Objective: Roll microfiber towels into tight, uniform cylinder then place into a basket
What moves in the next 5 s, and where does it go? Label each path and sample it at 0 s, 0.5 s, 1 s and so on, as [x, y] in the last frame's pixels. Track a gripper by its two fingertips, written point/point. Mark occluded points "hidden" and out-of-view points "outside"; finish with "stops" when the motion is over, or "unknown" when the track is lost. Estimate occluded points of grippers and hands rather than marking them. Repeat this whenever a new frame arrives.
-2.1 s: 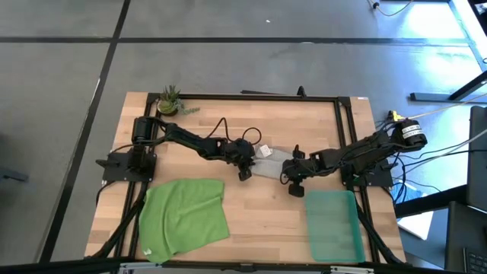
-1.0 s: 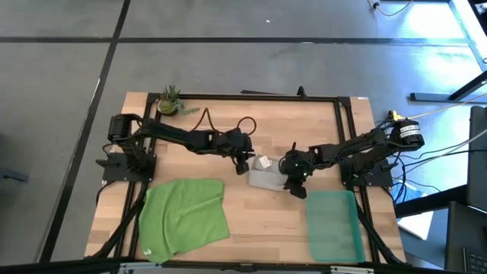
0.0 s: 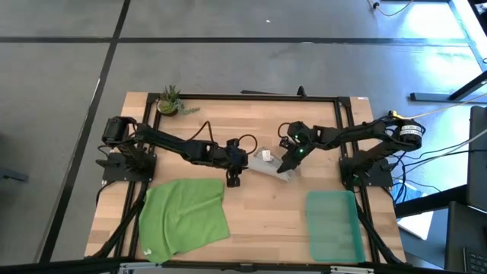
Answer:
gray microfiber towel: [272, 165] [270, 172] [267, 178] [266, 180] [266, 180] [266, 180] [267, 179] [267, 178] [267, 176] [267, 179] [269, 188]
robot's left gripper: [248, 164]/[248, 168] [247, 164]/[247, 168] [246, 169]/[246, 173] [246, 180]/[245, 184] [242, 175]/[241, 178] [244, 177]/[243, 181] [244, 177]/[244, 181] [245, 169]/[246, 172] [244, 175]/[244, 176] [242, 179]/[242, 179] [239, 189]/[239, 189]
robot's right gripper: [278, 172]/[278, 172] [275, 179]/[275, 179] [277, 190]/[277, 189] [276, 188]/[276, 188] [276, 188]/[276, 187] [276, 188]/[276, 187] [276, 187]/[276, 187] [275, 186]/[275, 185] [275, 183]/[275, 182] [279, 190]/[279, 190] [281, 195]/[281, 195]

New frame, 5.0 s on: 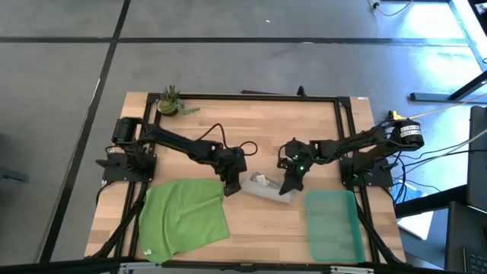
gray microfiber towel: [269, 188] [269, 186] [268, 184] [268, 180] [270, 178] stops
robot's left gripper: [239, 189]/[239, 189] [242, 189]/[242, 189] [243, 188]/[243, 188] [246, 177]/[246, 177] [250, 167]/[250, 167] stops
robot's right gripper: [281, 195]/[281, 195] [282, 188]/[282, 187] [282, 182]/[282, 182] [282, 182]/[283, 181] [282, 181]/[282, 181] [282, 182]/[283, 181] [281, 181]/[283, 179] [282, 172]/[284, 170] [283, 170]/[284, 167] [285, 177]/[285, 172] [285, 177]/[284, 172]

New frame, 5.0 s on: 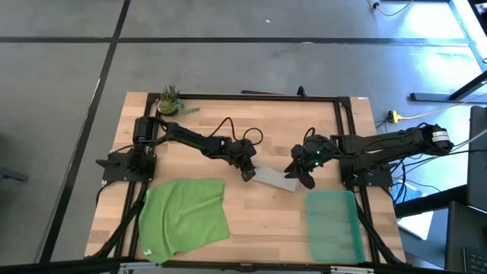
robot's right gripper: [285, 177]/[284, 172] [284, 175]/[283, 170] [284, 175]/[284, 170] [282, 171]/[282, 165] [277, 180]/[279, 163] [274, 185]/[276, 169] [272, 187]/[274, 171] [272, 188]/[275, 170] [272, 187]/[275, 171] [274, 178]/[275, 172] [274, 176]/[274, 174]

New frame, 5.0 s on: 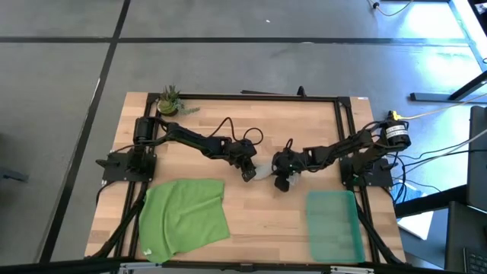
gray microfiber towel: [276, 172] [276, 172] [277, 172] [280, 173] [289, 168] [306, 176] [326, 193] [339, 209] [343, 218] [343, 225] [341, 228]
robot's left gripper: [254, 167]/[255, 169] [255, 167]/[256, 168] [256, 166]/[258, 169] [250, 156]/[251, 159] [238, 142]/[239, 146] [235, 141]/[236, 144] [235, 141]/[236, 145] [235, 139]/[236, 143] stops
robot's right gripper: [274, 176]/[274, 174] [273, 175]/[274, 174] [273, 176]/[274, 174] [273, 176]/[274, 174] [284, 169]/[284, 168] [304, 165]/[306, 164] [321, 187]/[322, 186] [343, 214]/[345, 213] [346, 220]/[349, 219] [344, 227]/[346, 226] [340, 229]/[344, 227]

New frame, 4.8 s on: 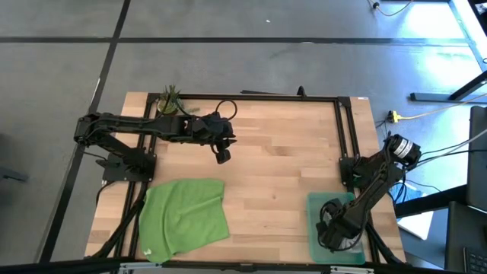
gray microfiber towel: [341, 228] [340, 229] [338, 231] [336, 232] [334, 234] [339, 229] [342, 227] [341, 225] [340, 222] [340, 219] [340, 215]
teal plastic basket: [336, 228] [336, 228] [335, 228] [335, 229] [334, 229] [334, 228] [335, 226] [336, 225] [335, 224] [335, 221] [334, 215]
robot's right gripper: [342, 228]/[344, 227] [339, 230]/[345, 227] [334, 232]/[346, 227] [326, 241]/[336, 233] [333, 235]/[344, 229] [341, 227]/[353, 221] [346, 223]/[358, 217] [341, 221]/[353, 216] [335, 214]/[347, 210] [339, 212]/[351, 207] [346, 207]/[358, 202]

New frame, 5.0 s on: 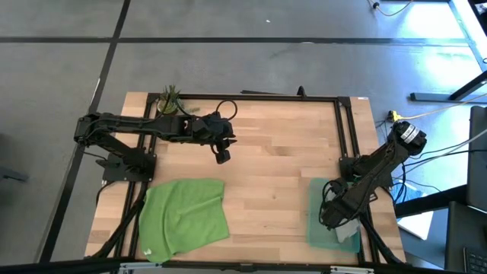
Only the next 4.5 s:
robot's right gripper: [346, 207]/[358, 202] [340, 209]/[352, 203] [315, 201]/[326, 195] [314, 201]/[325, 195] [330, 195]/[341, 189] [314, 193]/[325, 187] [309, 198]/[320, 193] [321, 197]/[332, 193] [331, 198]/[343, 193] [334, 194]/[347, 190]

